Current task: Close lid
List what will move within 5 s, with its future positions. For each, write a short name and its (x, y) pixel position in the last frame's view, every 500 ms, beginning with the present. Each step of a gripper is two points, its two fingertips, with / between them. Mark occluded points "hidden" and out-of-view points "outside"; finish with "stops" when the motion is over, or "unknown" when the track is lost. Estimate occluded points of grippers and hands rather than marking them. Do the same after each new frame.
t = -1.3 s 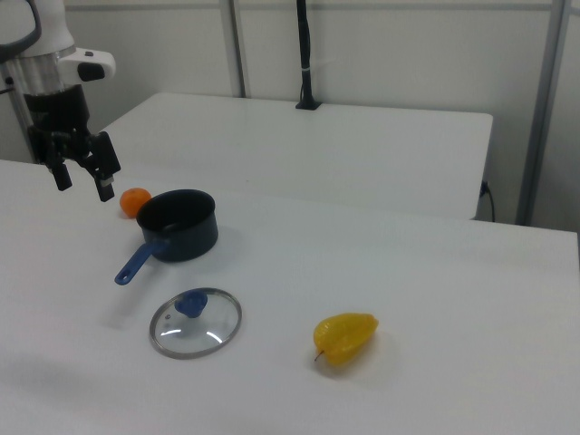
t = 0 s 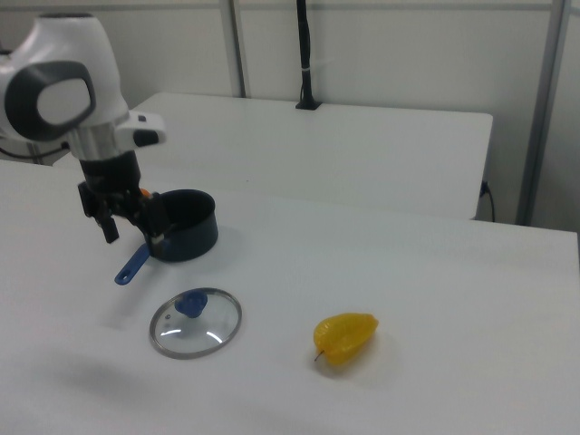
glass lid with blue knob: (196, 323) (196, 323) (196, 323) (196, 321) (200, 285) (204, 249) (206, 214) (172, 192) (173, 198) (175, 204) (175, 207)
black robot gripper: (112, 241)/(158, 252) (132, 281)/(173, 295) (155, 297)/(188, 309) (180, 305)/(204, 313) (185, 268)/(209, 276) (189, 231)/(213, 239) (191, 194)/(215, 203) (155, 174)/(180, 182) (155, 181)/(180, 189) (156, 188)/(180, 196) (153, 188)/(183, 194)

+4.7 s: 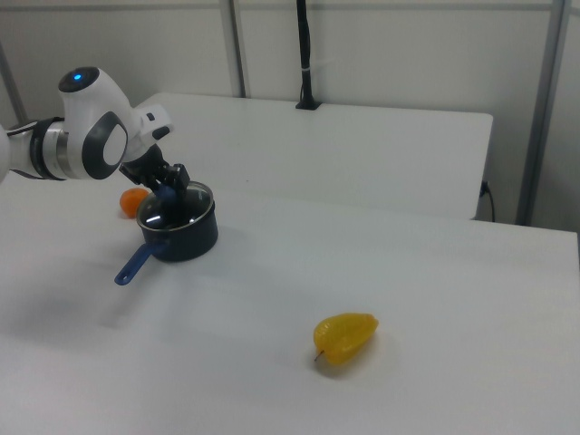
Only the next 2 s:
black robot gripper: (156, 190)/(180, 198) (152, 187)/(184, 193) (142, 187)/(181, 192) (110, 195)/(152, 201) (82, 203)/(126, 210)

